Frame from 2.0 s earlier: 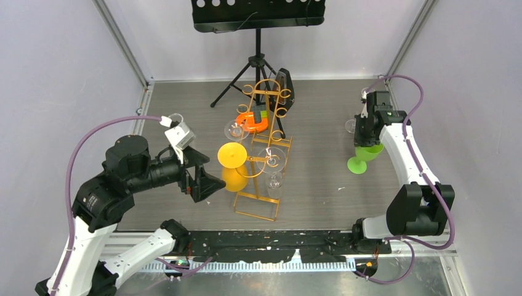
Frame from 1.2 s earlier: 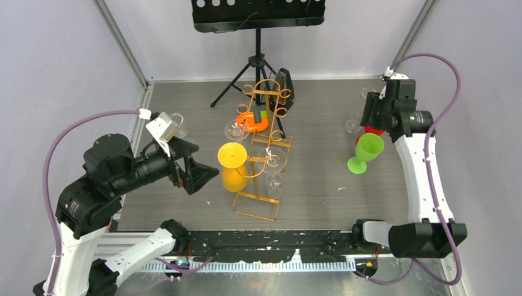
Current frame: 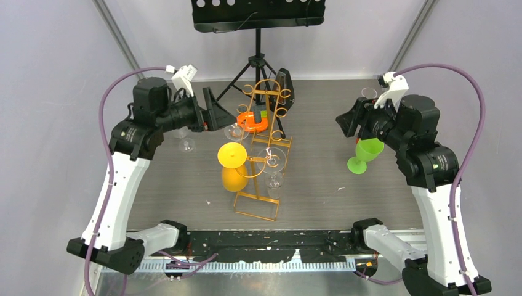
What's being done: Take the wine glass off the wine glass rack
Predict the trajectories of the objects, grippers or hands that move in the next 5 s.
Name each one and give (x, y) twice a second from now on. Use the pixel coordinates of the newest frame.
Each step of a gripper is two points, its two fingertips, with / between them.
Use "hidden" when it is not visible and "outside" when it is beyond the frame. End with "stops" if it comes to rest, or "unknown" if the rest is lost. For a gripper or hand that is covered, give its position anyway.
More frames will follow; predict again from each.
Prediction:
clear wine glass: (237, 134) (237, 134) (239, 134) (237, 130) (234, 126) (232, 120) (226, 115) (223, 119) (220, 125) (215, 127) (209, 128)
robot's left gripper: (219, 120)/(236, 119) (225, 126)/(237, 124) (230, 129)/(233, 129) (231, 128)/(232, 128) (228, 119)/(229, 119) (224, 114)/(225, 114) (219, 108)/(219, 108) (212, 113)/(213, 113) (216, 129)/(217, 129) (212, 134)/(212, 135) (208, 136)/(208, 137)
robot's right gripper: (338, 118)/(354, 116) (339, 121)/(355, 118) (339, 121)/(356, 118) (340, 122)/(357, 120) (342, 123)/(359, 120) (342, 124)/(359, 121) (331, 120)/(344, 117) (309, 110)/(318, 106) (280, 110)/(287, 107) (252, 113)/(258, 112) (227, 113)/(233, 115)

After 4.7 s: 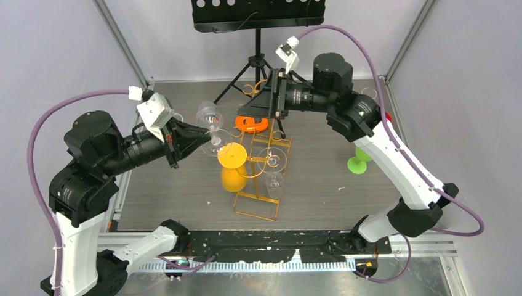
clear wine glass: (213, 128) (205, 128) (201, 126) (200, 128) (198, 131) (202, 152) (206, 183) (206, 201) (206, 201) (204, 198) (201, 196)
robot's left gripper: (211, 134)/(212, 135) (205, 136)/(205, 137) (202, 134)/(202, 134) (202, 135)/(203, 136) (201, 136)/(202, 136) (201, 136)/(202, 136) (201, 132)/(201, 132) (199, 138)/(200, 138) (179, 141)/(203, 149) (178, 169)/(206, 173) (184, 191)/(210, 191)
robot's right gripper: (239, 113)/(245, 113) (215, 116)/(222, 117) (205, 127)/(212, 128) (195, 132)/(203, 134) (192, 137)/(199, 138) (193, 141)/(200, 142) (195, 149)/(202, 150) (217, 138)/(224, 136) (260, 127)/(270, 120) (280, 130)/(294, 119) (284, 141)/(297, 129)

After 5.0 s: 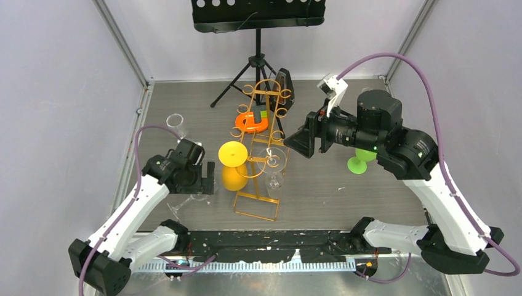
clear wine glass: (201, 195) (199, 193) (197, 190) (204, 187) (212, 184) (215, 187) (215, 188) (215, 188) (214, 187) (210, 183) (195, 169)
robot's left gripper: (184, 192)/(210, 192) (186, 193)/(211, 191) (189, 187)/(214, 185) (197, 184)/(219, 180) (207, 170)/(227, 165) (196, 180)/(219, 176) (195, 194)/(218, 195) (201, 200)/(216, 203) (209, 202)/(211, 203) (209, 197)/(210, 198) (197, 187)/(198, 187)
robot's right gripper: (285, 142)/(298, 130) (294, 150)/(307, 136) (300, 155)/(313, 139) (301, 155)/(315, 139) (300, 154)/(314, 138) (299, 154)/(313, 139) (297, 153)/(312, 139) (296, 154)/(311, 140) (296, 154)/(311, 140) (295, 154)/(310, 140) (294, 149)/(309, 135)

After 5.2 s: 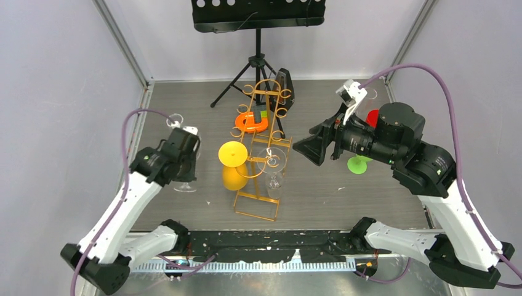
clear wine glass: (188, 162) (179, 151) (200, 170) (218, 192) (223, 192) (223, 192) (223, 192) (222, 194) (233, 195) (269, 204) (306, 198)
robot's left gripper: (188, 176)/(188, 176) (183, 170)/(184, 171) (207, 193)/(208, 194) (215, 215)/(215, 216) (219, 215)/(219, 216) (220, 212)/(220, 213) (219, 213)/(219, 214) (217, 213)/(217, 214) (214, 199)/(216, 222) (205, 188)/(211, 219) (203, 187)/(211, 219)
robot's right gripper: (294, 145)/(309, 130) (294, 139)/(307, 120) (277, 162)/(278, 133) (264, 183)/(254, 150) (257, 195)/(243, 166) (250, 202)/(237, 181) (237, 204)/(230, 194) (235, 203)/(233, 199) (248, 203)/(246, 199) (282, 214)/(281, 209) (318, 209)/(319, 205)

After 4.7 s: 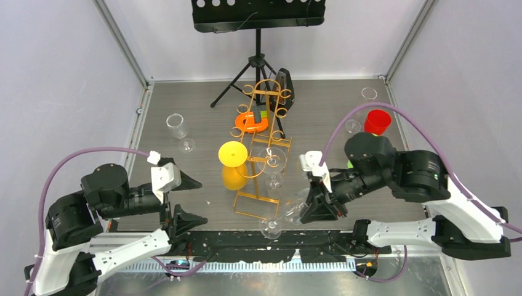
clear wine glass: (293, 209) (318, 187) (329, 165) (330, 140) (329, 127) stops
robot's left gripper: (203, 187)/(209, 219) (204, 185)/(214, 214) (199, 183)/(211, 211) (194, 183)/(206, 211) (192, 183)/(206, 209) (190, 177)/(207, 200) (194, 167)/(213, 187) (205, 152)/(226, 167) (210, 141)/(231, 145) (220, 148)/(235, 146) (223, 151)/(234, 150)
robot's right gripper: (302, 219)/(301, 215) (321, 197)/(324, 194) (324, 162)/(327, 161) (326, 136)/(328, 136) (324, 119)/(327, 119) (323, 117)/(328, 117) (323, 103)/(336, 104) (330, 106)/(344, 106) (330, 117)/(344, 115) (328, 125)/(344, 122) (327, 127)/(342, 124)

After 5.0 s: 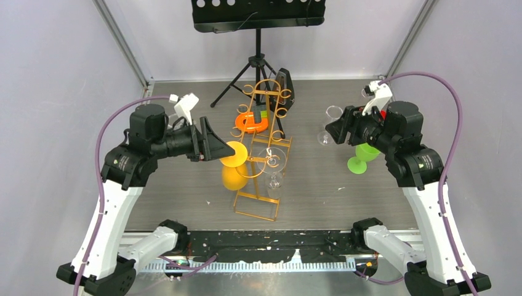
yellow wine glass: (234, 166) (230, 162) (231, 162) (231, 161) (230, 160) (230, 156) (227, 153) (222, 153) (216, 153) (206, 147) (195, 138)
robot's left gripper: (224, 151)/(234, 151) (223, 148)/(231, 148) (226, 150)/(233, 150) (229, 150)/(234, 150) (232, 153)/(235, 153) (234, 153)/(234, 153) (232, 147)/(232, 146) (224, 144)/(225, 144) (220, 147)/(220, 147) (208, 141)/(208, 142) (202, 142)/(202, 142)
robot's right gripper: (327, 127)/(342, 124) (326, 128)/(341, 125) (325, 130)/(340, 127) (325, 130)/(340, 127) (324, 131)/(339, 128) (324, 131)/(338, 128) (323, 131)/(338, 128) (323, 131)/(337, 128) (321, 131)/(336, 128) (321, 118)/(337, 114) (306, 110)/(319, 103)

